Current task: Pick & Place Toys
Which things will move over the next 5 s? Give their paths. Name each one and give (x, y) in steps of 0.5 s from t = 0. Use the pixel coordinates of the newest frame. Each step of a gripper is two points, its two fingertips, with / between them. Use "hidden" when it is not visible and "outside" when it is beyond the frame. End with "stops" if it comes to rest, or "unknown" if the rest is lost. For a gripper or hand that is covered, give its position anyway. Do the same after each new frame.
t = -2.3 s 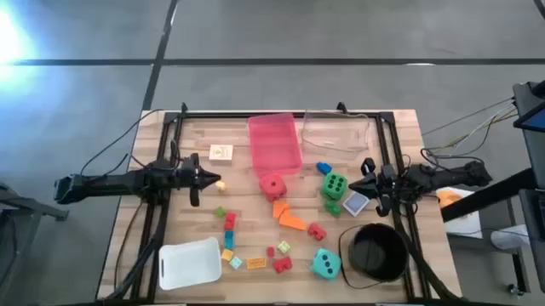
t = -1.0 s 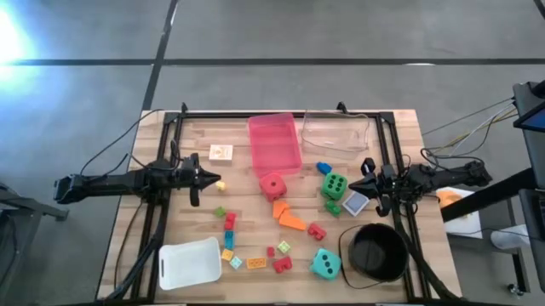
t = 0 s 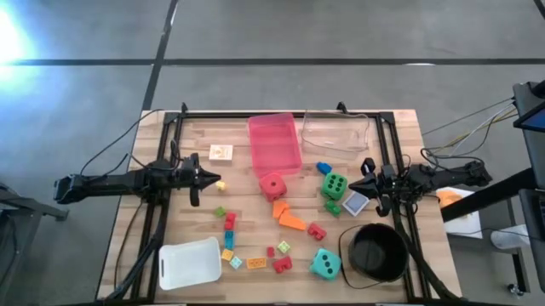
robot's left gripper: (221, 178)/(221, 180) (221, 178)/(221, 180) (221, 175)/(221, 177) (221, 171)/(221, 171) (214, 155)/(214, 155) (216, 162)/(218, 163) (217, 175)/(227, 180) (216, 185)/(227, 190) stops
robot's right gripper: (349, 187)/(349, 187) (349, 187)/(349, 187) (349, 187)/(349, 187) (350, 184)/(350, 184) (355, 165)/(355, 165) (355, 162)/(355, 162) (356, 158)/(356, 158) (352, 159)/(352, 159) stops

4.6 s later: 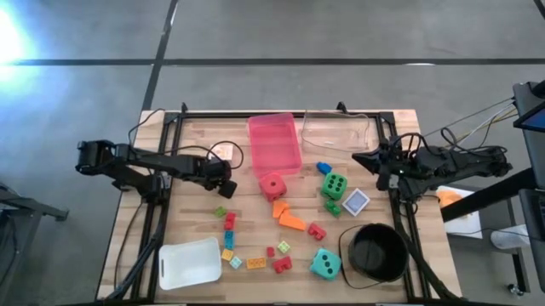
robot's left gripper: (216, 184)/(227, 189) (220, 186)/(226, 188) (226, 185)/(231, 187) (247, 154)/(252, 157) (269, 151)/(274, 156) (275, 156)/(279, 160) (275, 156)/(279, 160) (271, 160)/(275, 164) (265, 162)/(269, 167) (263, 165)/(267, 170) (263, 162)/(271, 171)

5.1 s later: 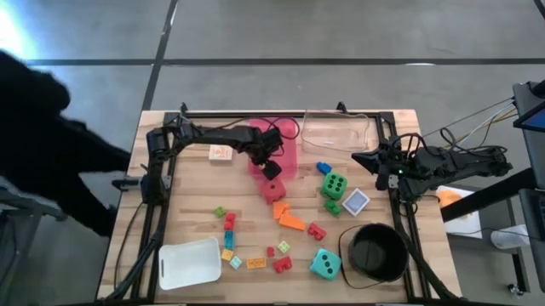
robot's left gripper: (264, 161)/(272, 170) (258, 153)/(266, 163) (235, 159)/(244, 170) (215, 183)/(224, 194) (210, 195)/(219, 206) (209, 195)/(218, 206) (210, 195)/(219, 206) (210, 195)/(219, 206) (211, 196)/(220, 207) (213, 200)/(221, 213) (217, 207)/(222, 220)

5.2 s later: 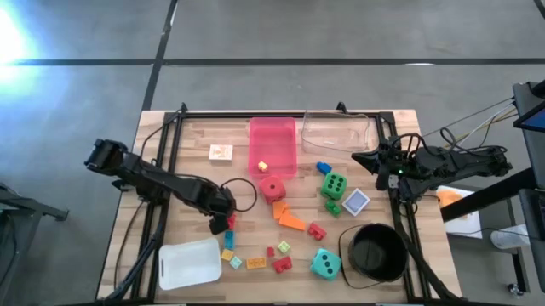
robot's left gripper: (216, 206)/(221, 219) (218, 208)/(222, 217) (219, 208)/(222, 214) (227, 188)/(231, 193) (251, 152)/(255, 158) (265, 149)/(268, 154) (264, 152)/(268, 158) (265, 153)/(269, 158) (267, 155)/(268, 161) (266, 156)/(267, 162) (265, 157)/(265, 164)

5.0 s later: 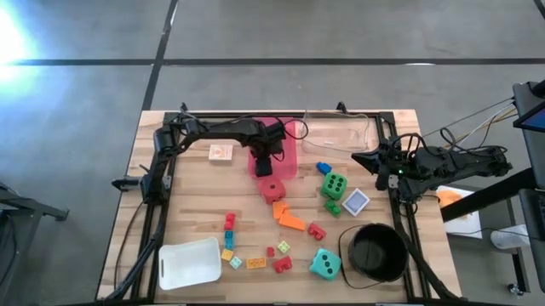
robot's left gripper: (265, 157)/(265, 164) (261, 159)/(262, 167) (263, 153)/(265, 164) (253, 150)/(260, 160) (235, 168)/(246, 175) (226, 193)/(237, 200) (222, 213)/(234, 220) (220, 218)/(232, 224) (227, 219)/(238, 224) (228, 219)/(234, 222) (231, 217)/(237, 221)

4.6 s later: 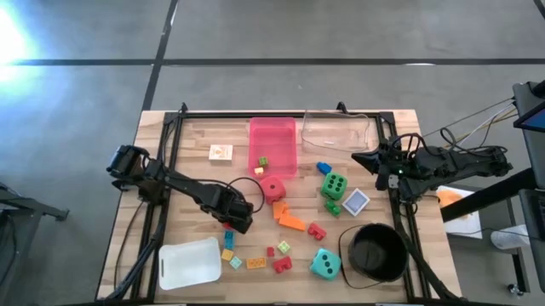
red brick: (229, 221) (231, 217) hidden hidden hidden hidden hidden hidden hidden (265, 150) (265, 150)
robot's left gripper: (229, 219)/(234, 222) (231, 215)/(237, 218) (239, 180)/(245, 183) (243, 144)/(249, 146) (257, 138)/(262, 142) (263, 143)/(267, 147) (264, 147)/(268, 152) (262, 148)/(266, 152) (260, 146)/(268, 154) (260, 141)/(269, 149) (258, 132)/(268, 141)
robot's right gripper: (351, 156)/(351, 156) (351, 156)/(351, 156) (351, 156)/(351, 156) (351, 156)/(351, 156) (351, 156)/(351, 156) (351, 156)/(351, 156) (351, 156)/(351, 156) (351, 156)/(351, 156) (351, 156)/(351, 156) (352, 154)/(352, 154) (358, 141)/(358, 141)

